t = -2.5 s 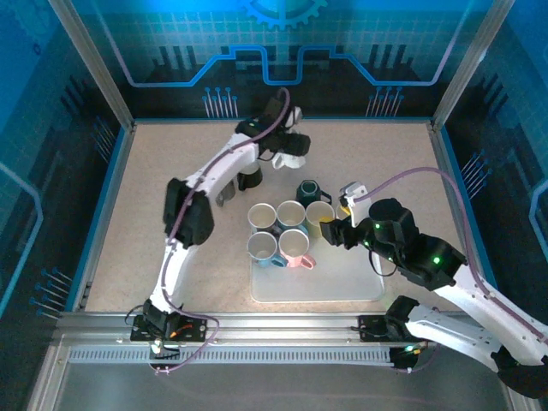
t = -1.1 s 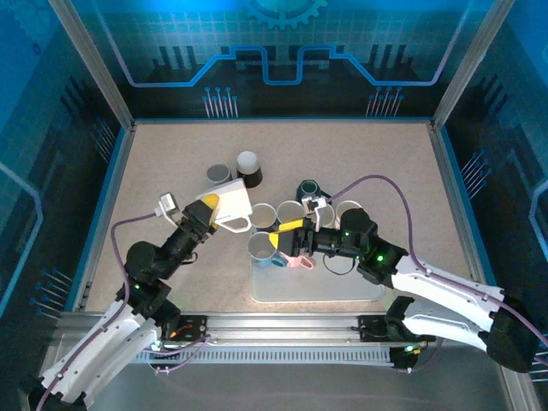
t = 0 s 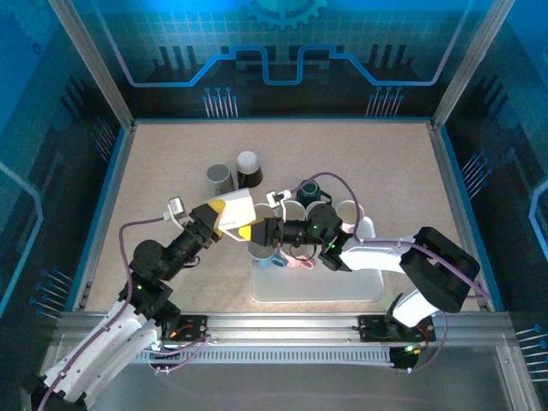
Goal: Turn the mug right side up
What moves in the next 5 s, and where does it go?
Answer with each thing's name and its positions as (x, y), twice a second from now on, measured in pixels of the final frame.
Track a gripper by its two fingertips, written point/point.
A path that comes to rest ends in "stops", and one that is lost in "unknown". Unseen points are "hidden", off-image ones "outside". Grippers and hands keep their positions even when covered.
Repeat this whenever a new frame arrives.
white mug: (233, 212) (270, 218) (307, 225) (329, 233) (329, 242) (328, 251) (327, 253) (326, 252) stops
robot's left gripper: (227, 212)/(224, 204) (225, 218)/(223, 208) (203, 221)/(217, 221) (206, 218)/(225, 220) (206, 217)/(226, 220) (207, 219)/(227, 222) (207, 219)/(228, 223) (208, 221)/(228, 224) (208, 221)/(229, 224) (212, 222)/(232, 224) (213, 222)/(233, 223)
robot's right gripper: (241, 231)/(242, 230) (251, 231)/(252, 230) (300, 242)/(302, 240) (352, 260)/(356, 257) (349, 266)/(353, 263) (342, 270)/(345, 267) (337, 271)/(341, 268) (336, 270)/(340, 268) (333, 267)/(336, 264) (332, 267)/(337, 264) (327, 266)/(338, 260)

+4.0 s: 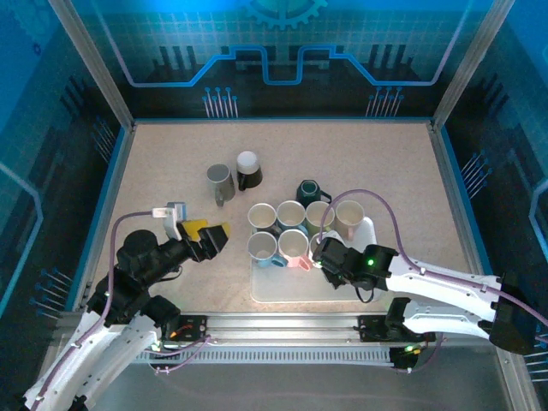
dark green mug: (310, 193) (310, 193) (310, 193) (310, 193) (310, 193) (310, 193) (310, 193) (308, 193) (298, 188) (293, 175) (285, 167)
robot's left gripper: (208, 221)/(229, 224) (212, 222)/(232, 224) (213, 222)/(233, 223) (218, 222)/(240, 222) (243, 205)/(269, 208) (283, 172)/(311, 178) (297, 180)/(325, 185) (293, 189)/(321, 193) (284, 179)/(304, 180) (280, 175)/(300, 176) (264, 147)/(285, 151)
robot's right gripper: (333, 267)/(336, 264) (332, 267)/(337, 264) (327, 266)/(338, 260) (325, 255)/(340, 245) (317, 244)/(333, 233) (338, 221)/(357, 212) (342, 220)/(362, 212) (341, 223)/(360, 215) (341, 223)/(360, 215) (340, 222)/(359, 214) (328, 202)/(347, 197)

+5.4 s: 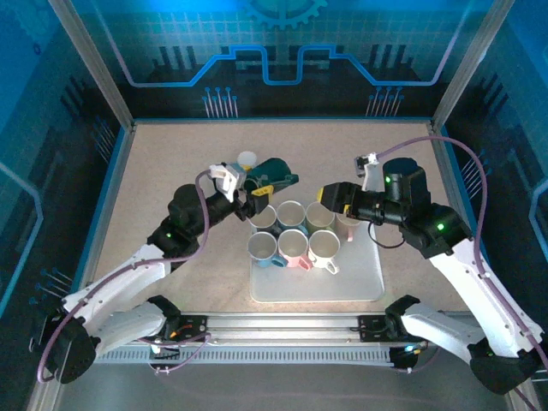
dark green mug: (269, 176) (269, 177) (269, 179) (269, 183) (273, 190) (290, 214) (307, 239) (320, 249) (358, 236) (366, 241) (363, 251)
robot's left gripper: (252, 170)/(269, 185) (251, 170)/(267, 193) (251, 172)/(266, 195) (254, 176)/(268, 200) (256, 180)/(269, 205) (255, 170)/(274, 205) (224, 186)/(250, 205) (210, 198)/(238, 210) (208, 202)/(236, 214) stops
robot's right gripper: (319, 194)/(331, 198) (299, 196)/(304, 208) (298, 194)/(299, 206) (293, 190)/(294, 202) (288, 194)/(288, 198) (316, 191)/(317, 194) (323, 250)/(326, 246) (333, 263)/(337, 258) (363, 252)/(368, 250) (376, 258)/(381, 257) (366, 267)/(370, 266)

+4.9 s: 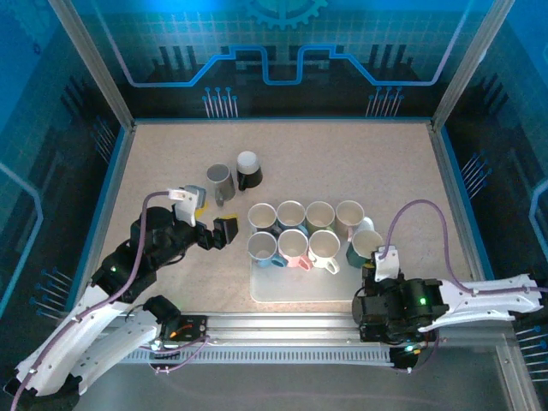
dark green mug: (365, 249) (356, 256) (355, 254) (354, 252) (354, 252) (354, 252) (354, 252) hidden (354, 252) stops
robot's left gripper: (209, 204)/(237, 215) (210, 203)/(238, 215) (213, 203)/(241, 214) (213, 203)/(241, 215) (213, 203)/(242, 215) (217, 204)/(246, 211) (197, 184)/(227, 180) (204, 182)/(233, 180) (205, 181)/(231, 179) (206, 179)/(227, 178) (194, 168)/(213, 162)
robot's right gripper: (368, 264)/(373, 264) (359, 271)/(364, 270) (358, 268)/(362, 268) (354, 268)/(361, 267) (351, 266)/(364, 264) (353, 252)/(366, 249) (305, 238)/(321, 228) (288, 234)/(312, 218) (292, 232)/(316, 216) (289, 234)/(312, 219) (280, 236)/(301, 220)

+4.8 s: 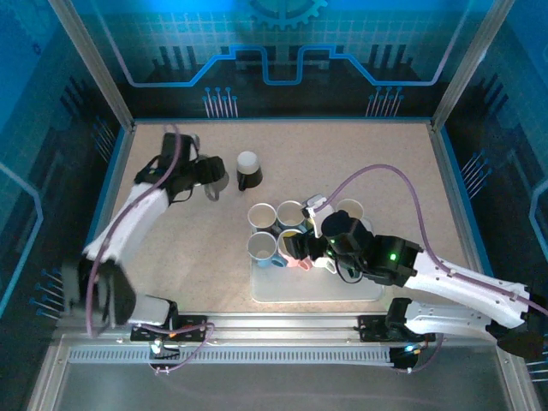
gray mug: (213, 177) (223, 188) (233, 200) (245, 222) (261, 262) (273, 280) (273, 283) (269, 282) stops
robot's left gripper: (196, 173)/(218, 168) (208, 193)/(218, 185) (227, 196)/(226, 194) (234, 206)/(232, 209) (207, 213)/(219, 216) (197, 223)/(221, 224) (197, 224)/(221, 224) (197, 224)/(221, 224) (198, 225)/(222, 224) stops
robot's right gripper: (288, 234)/(310, 219) (267, 239)/(284, 224) (252, 228)/(260, 221) (253, 225)/(253, 225) (276, 269)/(277, 266) (298, 287)/(299, 283) (293, 286)/(294, 282) (290, 287)/(291, 283) (287, 285)/(288, 281) (283, 285)/(285, 281) (280, 288)/(285, 276)

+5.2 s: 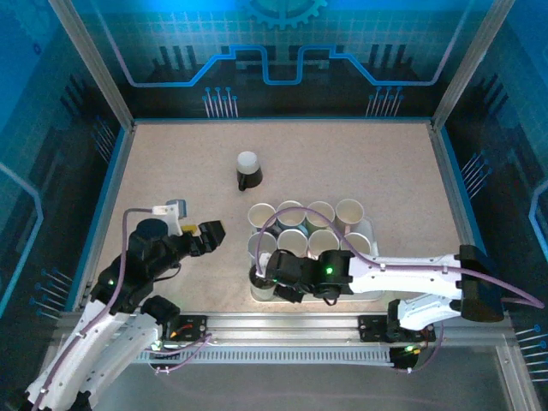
black and white mug: (249, 170) (249, 170) (249, 170) (248, 170) (246, 172) (229, 160) (227, 169) (231, 183) (228, 184) (227, 189) (251, 215)
robot's left gripper: (197, 227)/(223, 223) (219, 191)/(248, 189) (225, 148)/(253, 152) (235, 157)/(261, 160) (240, 166)/(259, 167) (222, 141)/(245, 142) (215, 167)/(229, 163) (225, 173)/(225, 170) (226, 176)/(222, 176) (227, 183)/(224, 185) (227, 196)/(226, 199)
robot's right gripper: (280, 287)/(286, 271) (285, 266)/(295, 247) (289, 260)/(300, 238) (297, 253)/(311, 228) (295, 252)/(309, 228) (295, 249)/(310, 227) (282, 244)/(297, 225) (266, 229)/(277, 219) (247, 225)/(252, 217) (237, 216)/(238, 214) (241, 222)/(242, 221)

